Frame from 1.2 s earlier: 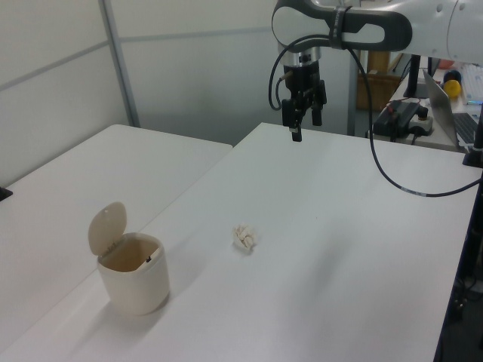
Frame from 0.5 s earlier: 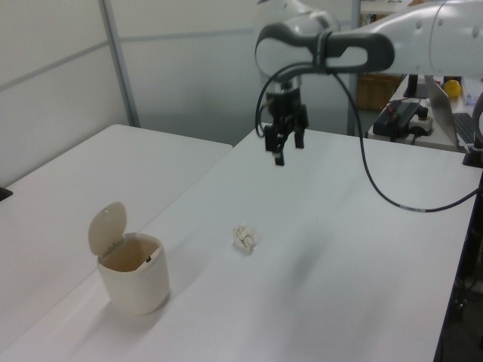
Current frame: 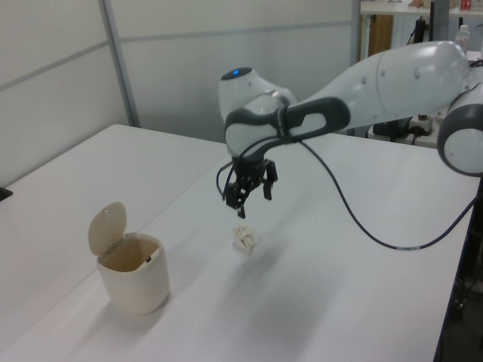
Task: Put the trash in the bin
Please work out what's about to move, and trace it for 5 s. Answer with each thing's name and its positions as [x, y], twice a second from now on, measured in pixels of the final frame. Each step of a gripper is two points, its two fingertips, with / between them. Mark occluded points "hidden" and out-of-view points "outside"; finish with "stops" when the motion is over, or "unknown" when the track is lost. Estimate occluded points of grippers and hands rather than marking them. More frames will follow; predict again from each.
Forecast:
crumpled white paper: [244, 238] [244, 238] [244, 238] [244, 238] [238, 230] [216, 214] [172, 219] [139, 239] hidden hidden hidden
gripper: [268, 199]/[244, 216] [262, 219]/[234, 233] [260, 229]/[232, 242] [255, 239]/[236, 248] [242, 235]/[238, 237] [219, 215]/[215, 216] [177, 221]/[172, 222] [140, 238]/[132, 240] [144, 230]/[115, 237] [234, 182]/[206, 200] [282, 148]/[263, 165]

